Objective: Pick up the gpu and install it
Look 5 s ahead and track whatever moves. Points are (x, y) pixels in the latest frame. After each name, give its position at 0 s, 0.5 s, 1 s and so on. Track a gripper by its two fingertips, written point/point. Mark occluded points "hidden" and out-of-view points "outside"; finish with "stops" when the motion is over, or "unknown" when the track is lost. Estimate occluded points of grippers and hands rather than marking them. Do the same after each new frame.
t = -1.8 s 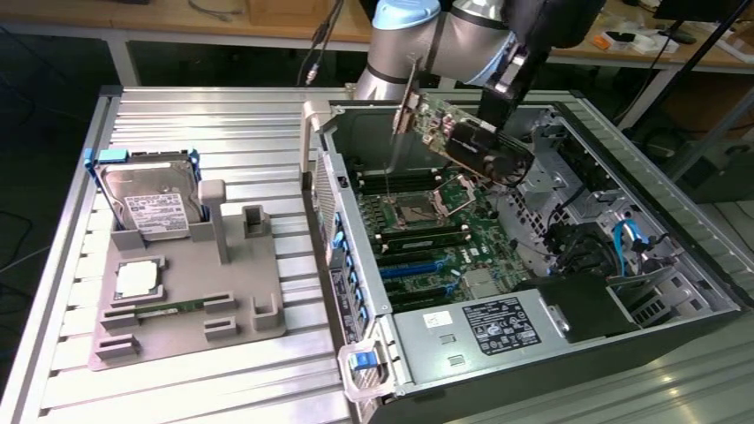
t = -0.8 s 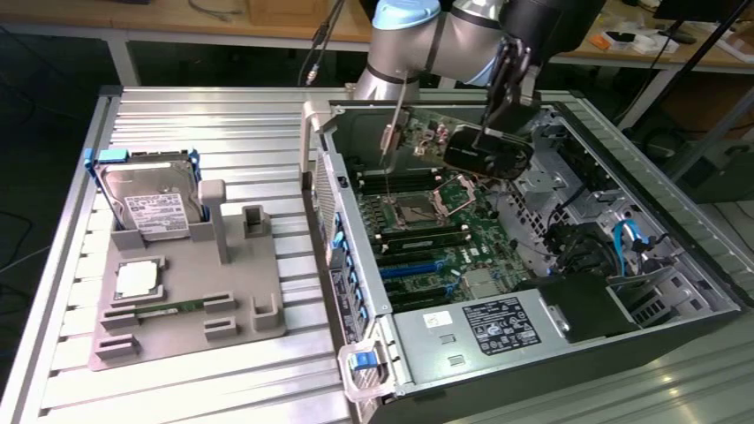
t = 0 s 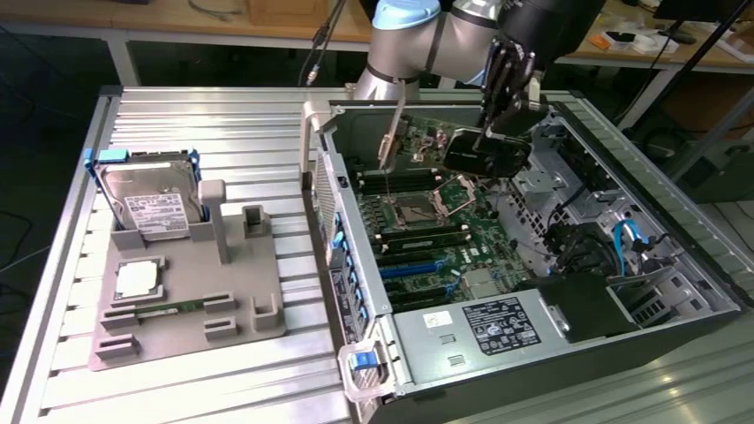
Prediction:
graphics card: (455, 146) (452, 151) (450, 156) (447, 161) (445, 168) (444, 175) (442, 182) (439, 188) (438, 193) (436, 195) (434, 199)
gripper: (482, 137)/(484, 147) (479, 139)/(483, 150) (477, 142)/(482, 153) (475, 145)/(481, 156) (472, 150)/(479, 161) (471, 158)/(477, 168) (470, 165)/(477, 176) (468, 169)/(475, 179) (465, 173)/(471, 183) (464, 176)/(470, 186) (462, 180)/(468, 191)

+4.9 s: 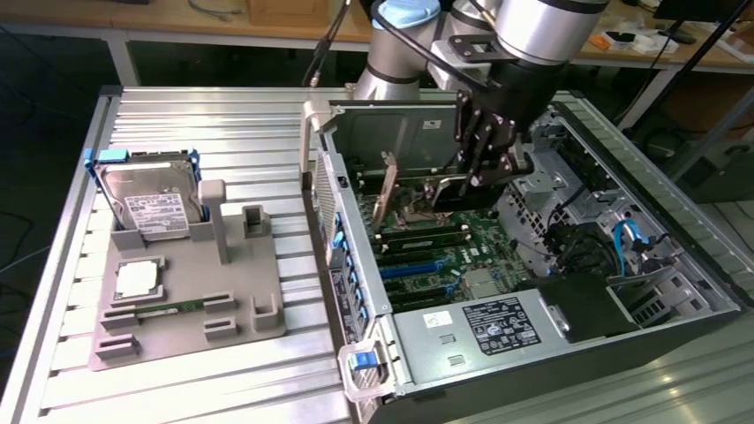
graphics card: (435, 198) (433, 204) (431, 209) (430, 213) (429, 218) (428, 225) (426, 232) (422, 235) (420, 238) stops
gripper: (463, 179)/(468, 190) (460, 185)/(465, 195) (458, 191)/(463, 201) (455, 197)/(460, 208) (453, 202)/(458, 213) (452, 208)/(457, 219) (453, 216)/(457, 227) (448, 219)/(453, 230) (443, 222)/(448, 233) stops

